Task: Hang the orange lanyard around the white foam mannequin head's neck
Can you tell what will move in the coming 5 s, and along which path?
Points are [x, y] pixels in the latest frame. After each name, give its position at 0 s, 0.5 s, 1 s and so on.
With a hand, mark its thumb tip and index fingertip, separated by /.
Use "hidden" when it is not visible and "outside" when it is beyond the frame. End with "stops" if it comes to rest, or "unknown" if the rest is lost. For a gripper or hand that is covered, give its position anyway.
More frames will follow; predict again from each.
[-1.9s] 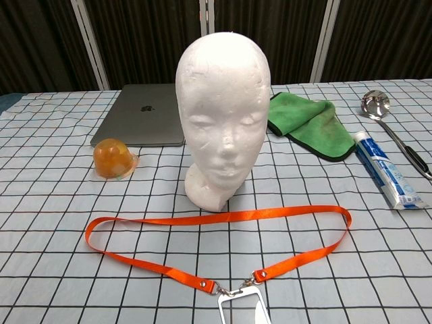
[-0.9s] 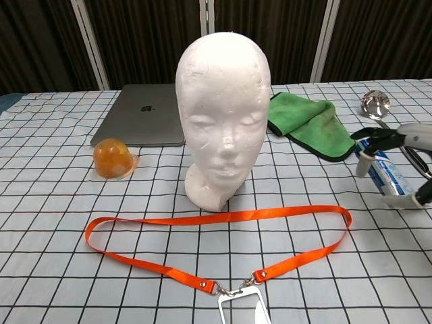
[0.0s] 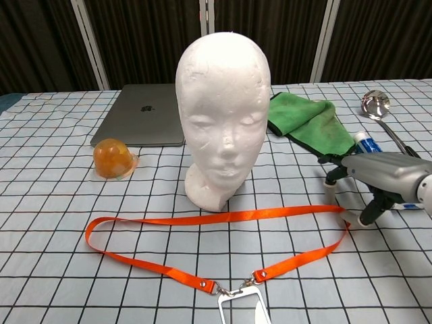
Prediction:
orange lanyard with clear badge holder: [224, 255] [226, 256] [228, 255] [229, 254] [229, 254] [229, 254] [230, 254] [237, 254] [247, 242] [242, 208] [231, 152]
left robot hand: outside outside outside [103, 205]/[119, 184] [109, 219]/[122, 202] [116, 226]/[123, 219] [119, 223]/[124, 220] [121, 208]/[125, 205] [119, 181]/[123, 177] [104, 125]/[109, 121] [91, 80]/[97, 78]
right robot hand: [342, 213]/[330, 202] [342, 215]/[336, 207] [345, 211]/[341, 204] [347, 209]/[343, 203] [350, 209]/[346, 203] [351, 209]/[347, 204] [352, 208]/[348, 203] [363, 208]/[358, 205] [376, 184]/[370, 182] [364, 122]/[356, 118] [354, 31]/[347, 30]

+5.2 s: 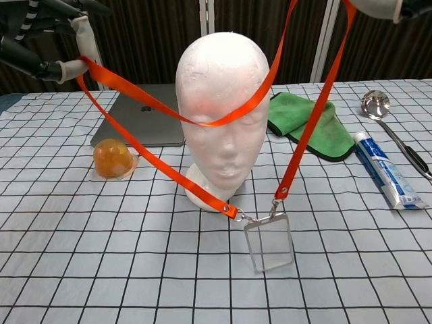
orange lanyard with clear badge holder: [227, 134] [219, 96] [217, 89] [215, 96] [220, 140] [216, 199] stops
left robot hand: [86, 65]/[92, 64] [103, 36]/[105, 31] [97, 43]/[97, 38] [98, 67]/[99, 62] [108, 93]/[107, 47] [95, 81]/[95, 26] [14, 94]/[24, 16] outside outside outside outside
right robot hand: [351, 0]/[344, 0] outside outside [310, 2]/[306, 0] [302, 32]/[301, 1] [327, 33]/[331, 0] [431, 54]/[387, 15] [431, 192]/[385, 149] [349, 224]/[284, 211] [299, 243]/[239, 237] [285, 257]/[233, 255]

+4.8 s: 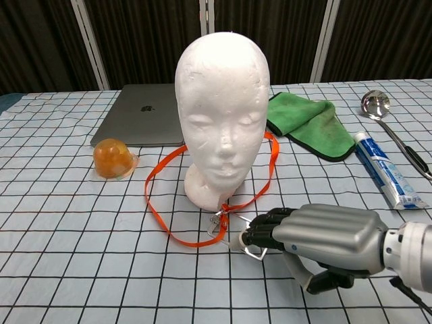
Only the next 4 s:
orange lanyard with clear badge holder: [216, 199] [216, 202] [223, 211] [229, 218] [232, 223] [232, 223] [234, 236] [236, 241] [236, 241]
right robot hand: [285, 253]/[230, 246] [284, 262]/[236, 268] [308, 298]/[256, 310] [305, 278]/[251, 295] [301, 258]/[246, 277] [311, 279]/[261, 299] [323, 316]/[269, 320] [333, 278]/[271, 299] [431, 209]/[371, 186]

